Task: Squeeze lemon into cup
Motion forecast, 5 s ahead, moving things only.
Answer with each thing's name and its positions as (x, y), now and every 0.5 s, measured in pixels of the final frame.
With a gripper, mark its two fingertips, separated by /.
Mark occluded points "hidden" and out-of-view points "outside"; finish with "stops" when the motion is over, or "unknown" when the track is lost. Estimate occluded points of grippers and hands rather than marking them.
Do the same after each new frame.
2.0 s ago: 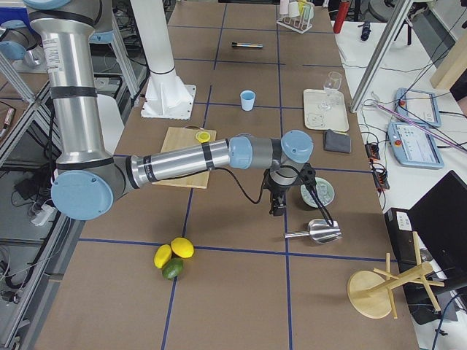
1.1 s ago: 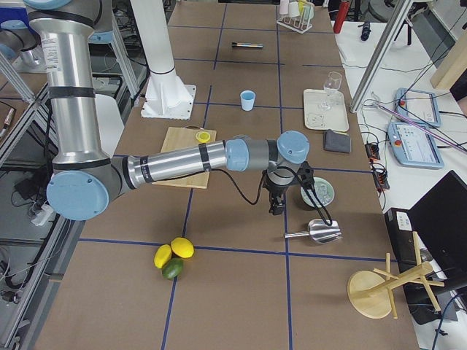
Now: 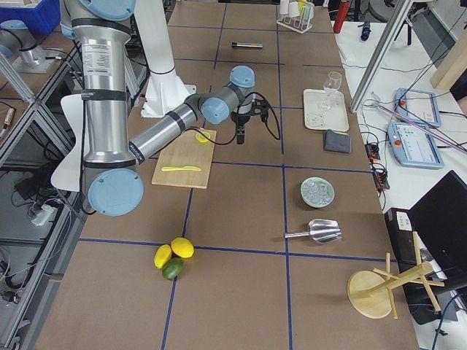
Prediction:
yellow lemon slice: (203, 135) (203, 135) (203, 135) (203, 135) (203, 135) (204, 135) (206, 134) (208, 132) (210, 130) (215, 125) (223, 114)
robot's right gripper: (237, 125)/(238, 142) (215, 116)/(213, 131) (206, 123)/(204, 136) (204, 128)/(202, 141) (204, 130)/(202, 143) (204, 132)/(203, 141) (205, 132)/(203, 140) (206, 129)/(205, 137) (209, 127)/(207, 133) (212, 122)/(211, 129) (218, 111)/(217, 119)

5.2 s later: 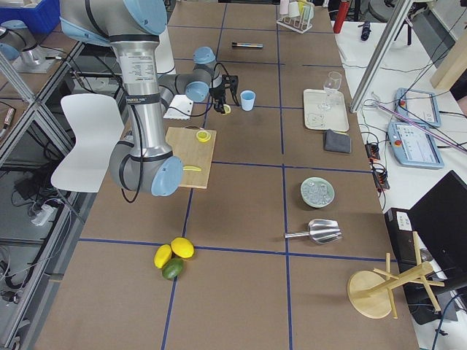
yellow lemon slice: (226, 109) (241, 98) (255, 86) (251, 87) hidden hidden hidden hidden hidden hidden hidden
robot's left gripper: outside outside outside outside outside outside outside/(265, 2) (265, 19)/(263, 24) (256, 34)/(256, 41) (254, 40)/(253, 47) (253, 43)/(252, 48)
robot's right gripper: (224, 106)/(223, 113) (245, 92)/(243, 100) (253, 83)/(251, 91) (250, 84)/(247, 92) (249, 85)/(246, 94) (249, 83)/(244, 97) (250, 94)/(246, 109) (256, 113)/(255, 128) (258, 121)/(257, 137) stops

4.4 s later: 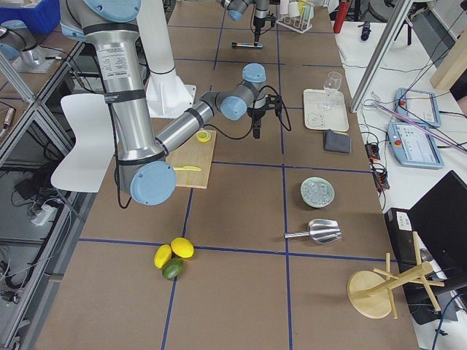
steel muddler with black tip: (247, 45) (249, 44) (251, 43) (252, 42) (257, 43) (262, 45) (265, 50) (263, 61) (258, 76) (257, 80) (255, 84)
robot's left gripper: (255, 39)/(254, 45) (253, 42)/(252, 48) (254, 44)/(253, 47) (258, 41)/(257, 43) (263, 41)/(261, 42) (267, 42)/(264, 43) (273, 43)/(269, 45) (271, 55)/(269, 57) (264, 68)/(261, 70) (260, 73)/(257, 75) (260, 77)/(257, 79)
robot's right gripper: (258, 122)/(257, 138) (257, 122)/(257, 138) (257, 122)/(257, 138) (257, 120)/(256, 136) (256, 120)/(255, 136) (257, 126)/(257, 143) (258, 137)/(259, 154) (260, 143)/(261, 161) stops

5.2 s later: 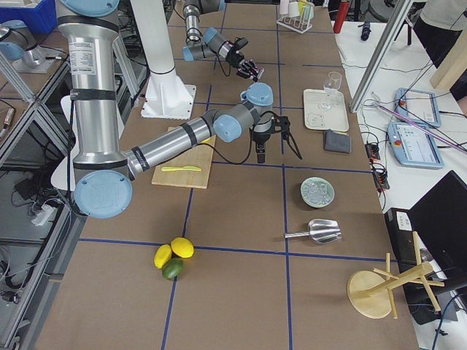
steel muddler with black tip: (255, 85) (255, 87) (258, 77) (261, 65) (267, 57) (274, 55) (273, 49) (261, 41) (255, 40) (251, 41) (251, 41)
robot's left gripper: (260, 77)/(258, 80) (260, 79)/(257, 81) (260, 78)/(257, 80) (263, 60)/(260, 62) (273, 49)/(270, 51) (281, 50)/(278, 53) (280, 42)/(278, 44) (266, 38)/(265, 40) (260, 39)/(259, 42) (257, 40)/(257, 43) (256, 40)/(255, 43)
robot's right gripper: (259, 144)/(261, 162) (259, 144)/(260, 162) (259, 144)/(261, 162) (259, 144)/(260, 162) (259, 143)/(260, 161) (260, 142)/(261, 160) (260, 140)/(261, 159) (260, 137)/(261, 155) (259, 132)/(259, 150) stops

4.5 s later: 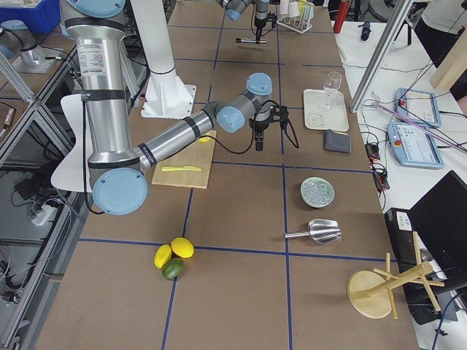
robot's left gripper: (257, 40)/(257, 43) (256, 40)/(255, 43) (255, 41)/(255, 43) (255, 41)/(255, 44) (255, 42)/(255, 44) (255, 42)/(255, 45) (258, 39)/(257, 43) (270, 15)/(269, 22) outside/(270, 1) outside outside
robot's right gripper: (259, 132)/(259, 150) (259, 132)/(259, 150) (259, 132)/(259, 150) (259, 132)/(259, 150) (259, 132)/(259, 150) (258, 132)/(259, 150) (259, 127)/(259, 145) (258, 125)/(258, 143) (258, 139)/(260, 157) (255, 165)/(257, 186) (254, 186)/(257, 209)

